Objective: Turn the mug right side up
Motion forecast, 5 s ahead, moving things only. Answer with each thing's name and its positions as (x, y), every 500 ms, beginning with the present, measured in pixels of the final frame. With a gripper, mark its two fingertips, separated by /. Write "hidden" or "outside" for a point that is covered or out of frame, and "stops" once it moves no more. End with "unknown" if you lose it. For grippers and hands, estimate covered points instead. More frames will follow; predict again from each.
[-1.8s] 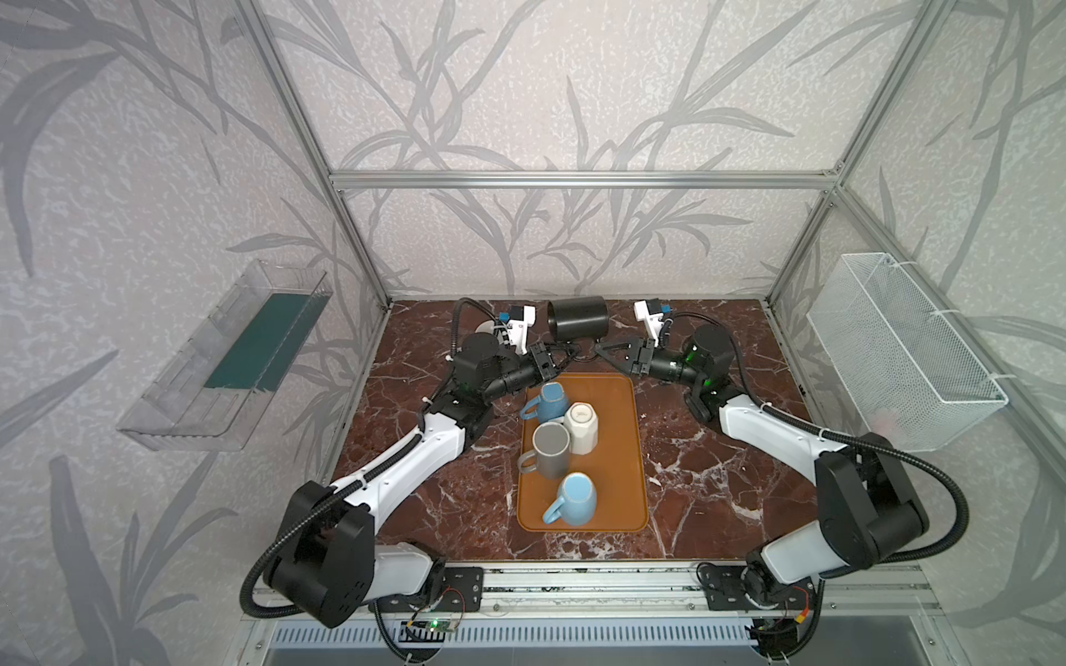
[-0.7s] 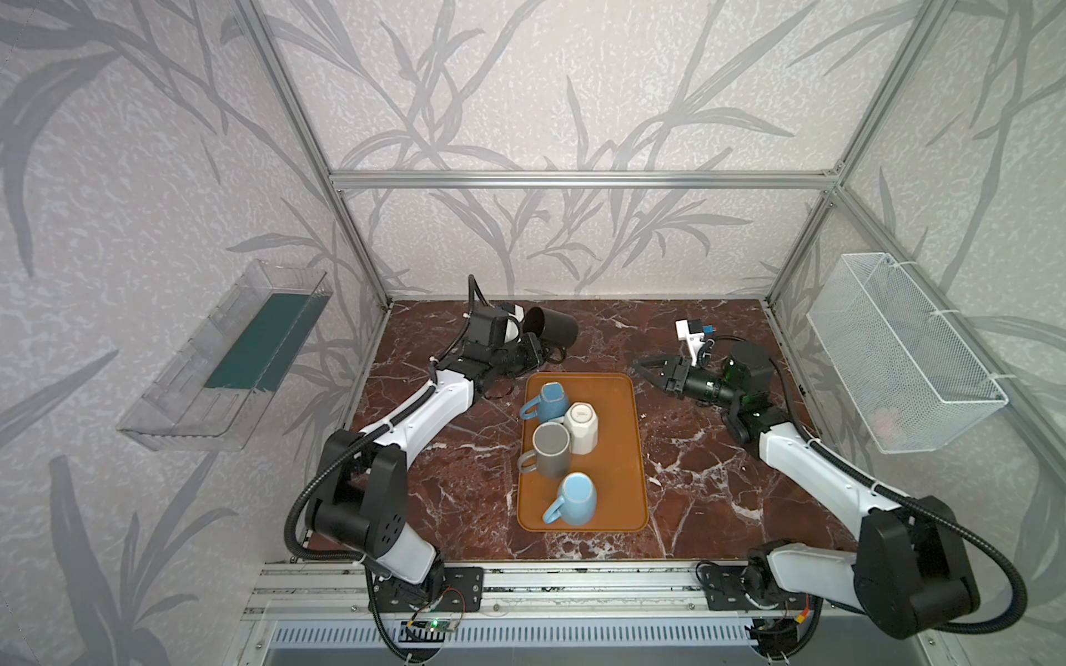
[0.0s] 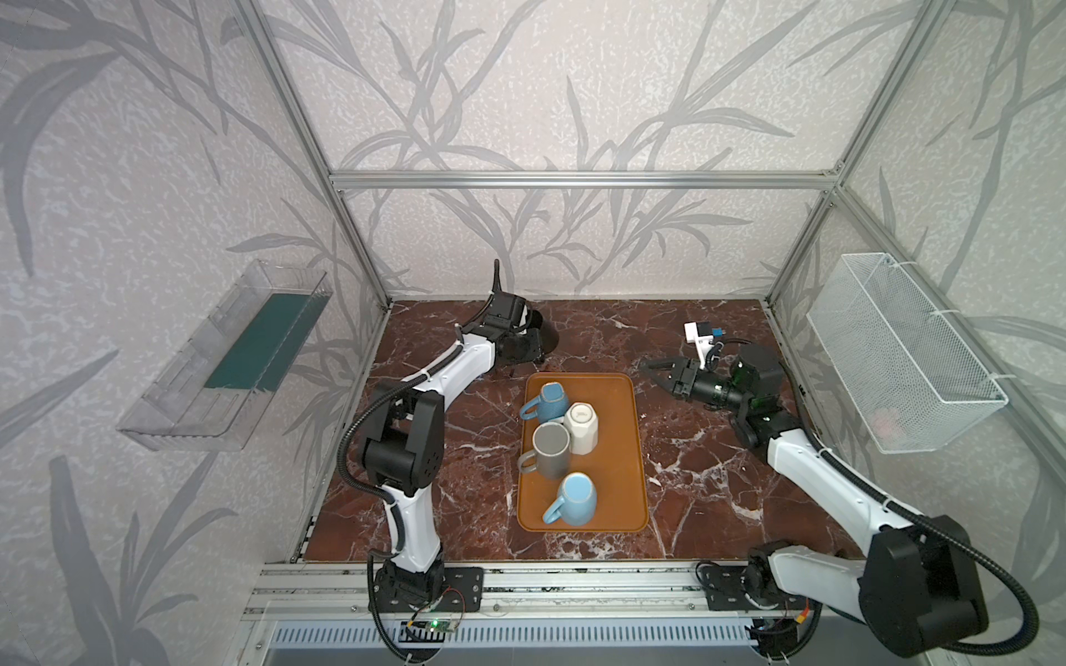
robot's left gripper: (535, 350)/(539, 349) (530, 351)/(535, 351) (529, 355)/(534, 356) (528, 356)/(533, 357) (528, 358)/(533, 358) (527, 354)/(537, 354) (523, 341)/(535, 342) (515, 363)/(527, 367) (517, 388)/(529, 394) (523, 403)/(535, 409) (527, 407)/(539, 413)

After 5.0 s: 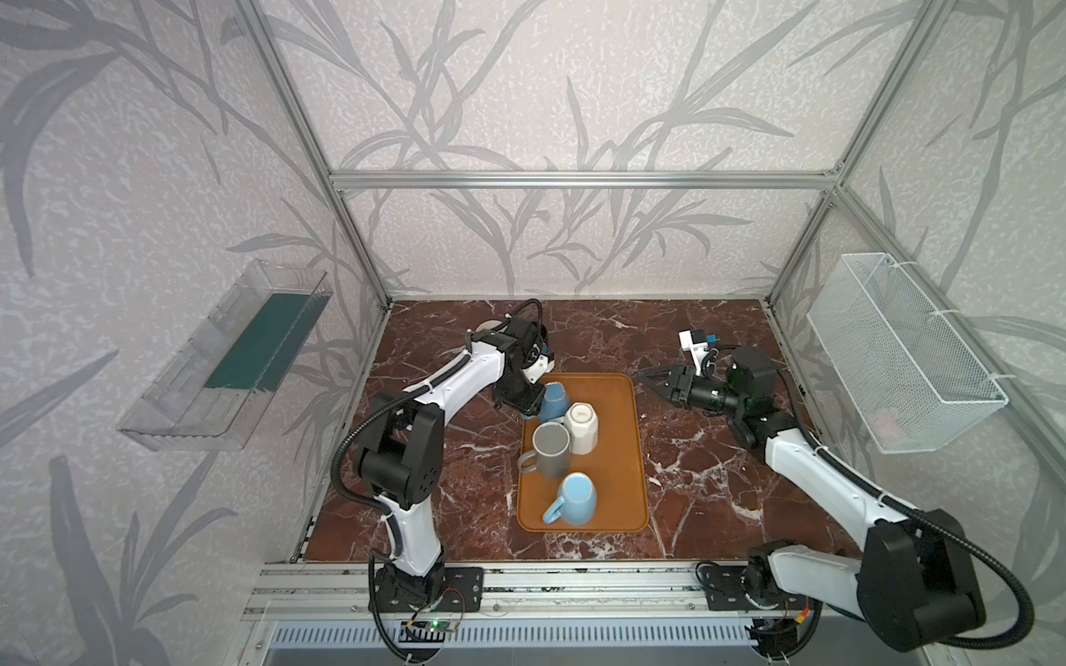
robot's left gripper: (527, 407)/(539, 413) (531, 399)/(543, 406) (531, 395)/(544, 402) (531, 392)/(544, 400) (539, 398)/(551, 406) (537, 392)/(550, 401) (541, 391)/(555, 403) (545, 396)/(557, 407) stops

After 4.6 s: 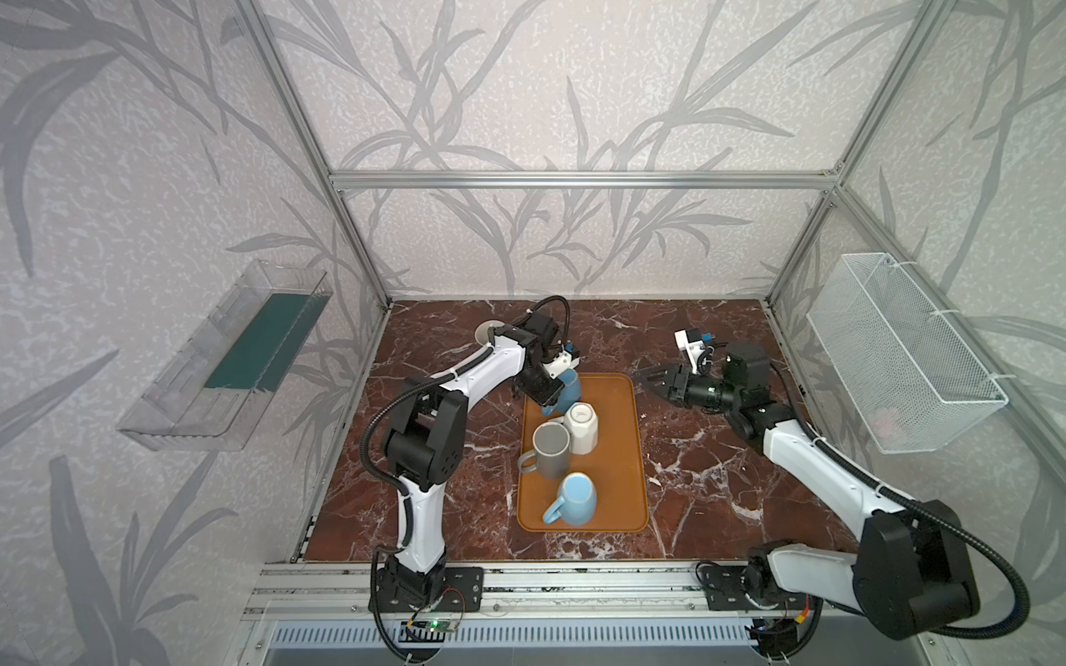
blue mug with red flower: (563, 390) (557, 382) (551, 374) (547, 368) (556, 365) (570, 340) (590, 284) (607, 226) (615, 184) (617, 160) (616, 158)
robot's left gripper: (552, 400)/(555, 403) (550, 396)/(553, 399) (550, 386)/(552, 387) (552, 385)/(554, 386) (560, 384)/(562, 384) (579, 358)/(580, 358) (604, 301)/(605, 301) (626, 250)/(627, 250) (632, 192)/(632, 193) (630, 182)/(630, 183) (627, 182)/(627, 182)
robot's right gripper: (636, 375)/(642, 381) (636, 379)/(641, 385) (634, 381)/(640, 387) (634, 381)/(640, 387) (634, 381)/(640, 387) (634, 379)/(639, 385) (625, 353)/(626, 361) (635, 295)/(627, 305) (645, 241)/(629, 249) (640, 214)/(618, 221) (635, 208)/(612, 216)

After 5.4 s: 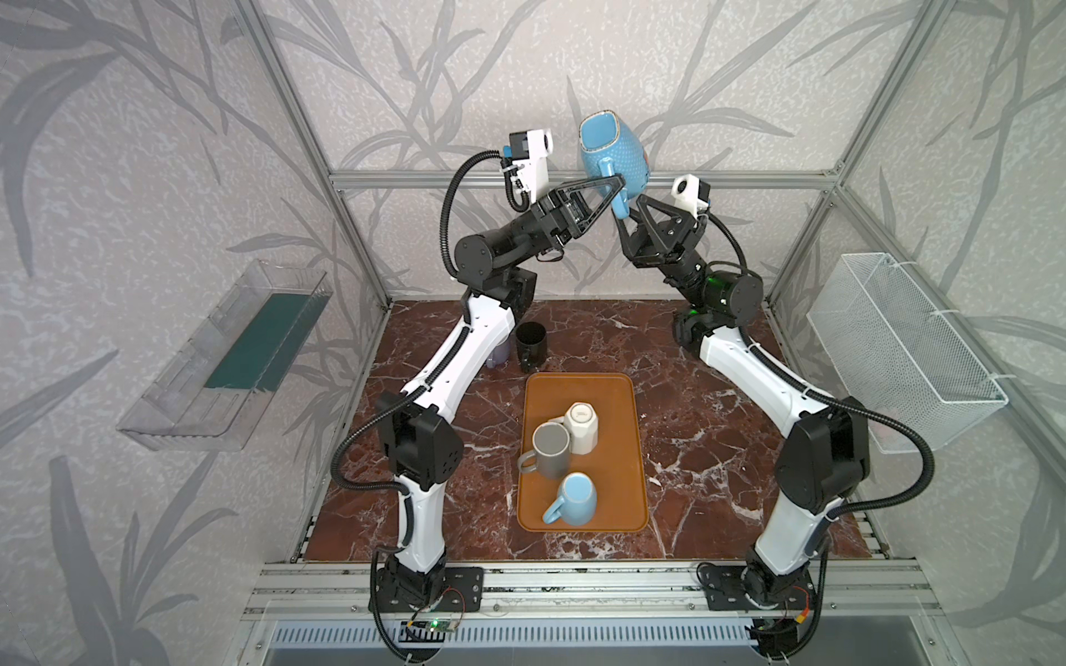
blue mug with red flower: (613, 155) (611, 150) (616, 155) (620, 155) (623, 160) (624, 174) (626, 181) (626, 190) (625, 205) (623, 241) (618, 271)
robot's left gripper: (623, 180)/(623, 181) (620, 176)/(619, 177) (620, 180)/(619, 181) (617, 180)/(616, 181) (619, 180)/(613, 182) (621, 193)/(614, 195) (614, 206)/(613, 206) (606, 219)/(608, 217) (599, 233)/(603, 231) (597, 256)/(602, 253) (593, 288)/(600, 286)
robot's right gripper: (640, 197)/(616, 204) (630, 196)/(606, 203) (628, 193)/(606, 198) (621, 194)/(612, 196) (622, 199)/(614, 202) (623, 207)/(616, 210) (622, 214)/(615, 217) (621, 221)/(615, 224) (620, 234)/(615, 237) (620, 268)/(615, 271) (613, 301)/(610, 304)

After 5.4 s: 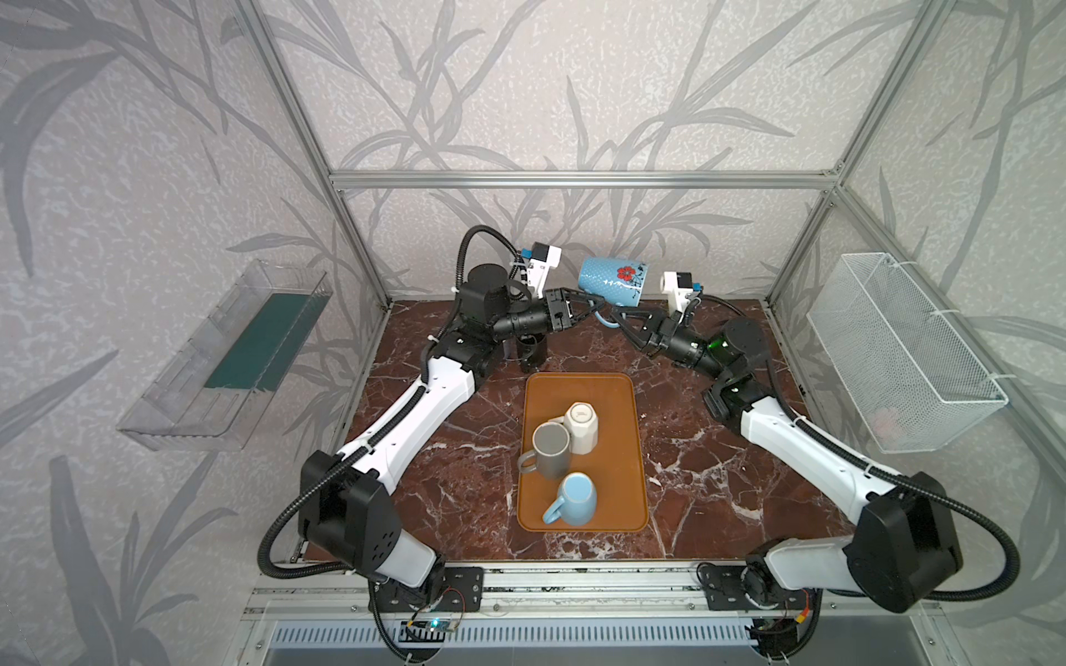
blue mug with red flower: (613, 283) (610, 291) (609, 297) (613, 298) (616, 296) (614, 301) (611, 309) (608, 317) (609, 318) (602, 314) (588, 322)
robot's left gripper: (597, 302)/(602, 300) (599, 315)/(601, 313) (600, 321)/(602, 320) (601, 318)/(604, 317) (605, 318)/(608, 317) (606, 315)/(608, 315) (602, 325)/(609, 325) (597, 342)/(605, 341) (566, 350)/(575, 348) (528, 356)/(539, 354) (499, 371)/(512, 370)
robot's right gripper: (610, 311)/(609, 314) (608, 322)/(608, 324) (607, 328)/(607, 329) (609, 326)/(609, 329) (612, 322)/(612, 326) (612, 320)/(612, 323) (615, 325)/(614, 327) (613, 341)/(613, 344) (615, 341)/(615, 343) (605, 334)/(607, 336) (588, 342)/(593, 343)

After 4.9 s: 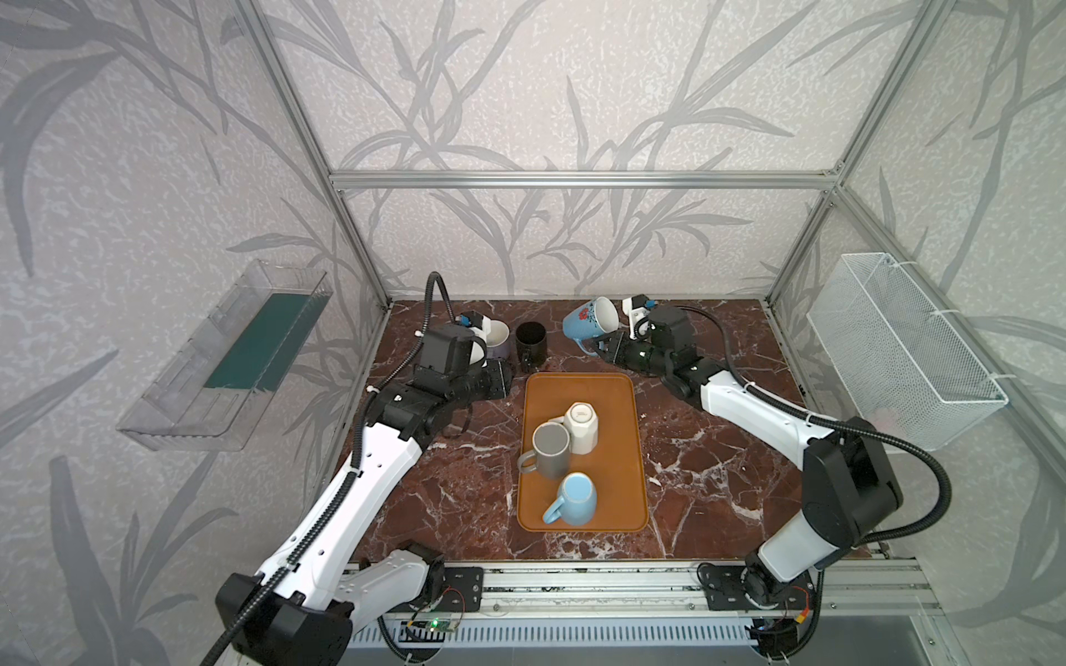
blue mug with red flower: (590, 321) (580, 328) (571, 330) (569, 333) (567, 336) (566, 343) stops
robot's left gripper: (502, 370)/(514, 369) (492, 373)/(505, 372) (489, 378)/(502, 377) (489, 379)/(503, 378) (486, 383)/(500, 382) (484, 386)/(498, 385) (484, 387)/(499, 386) (483, 388)/(499, 387) (478, 406)/(495, 405) (473, 414)/(491, 413) (476, 420)/(496, 420)
robot's right gripper: (590, 342)/(594, 343) (577, 345)/(582, 346) (568, 346)/(574, 346) (569, 348)/(575, 348) (566, 346)/(571, 346) (566, 355)/(572, 355) (568, 358)/(573, 357) (562, 355)/(575, 354) (563, 355)/(579, 355) (572, 348)/(590, 347) (605, 350)/(624, 350)

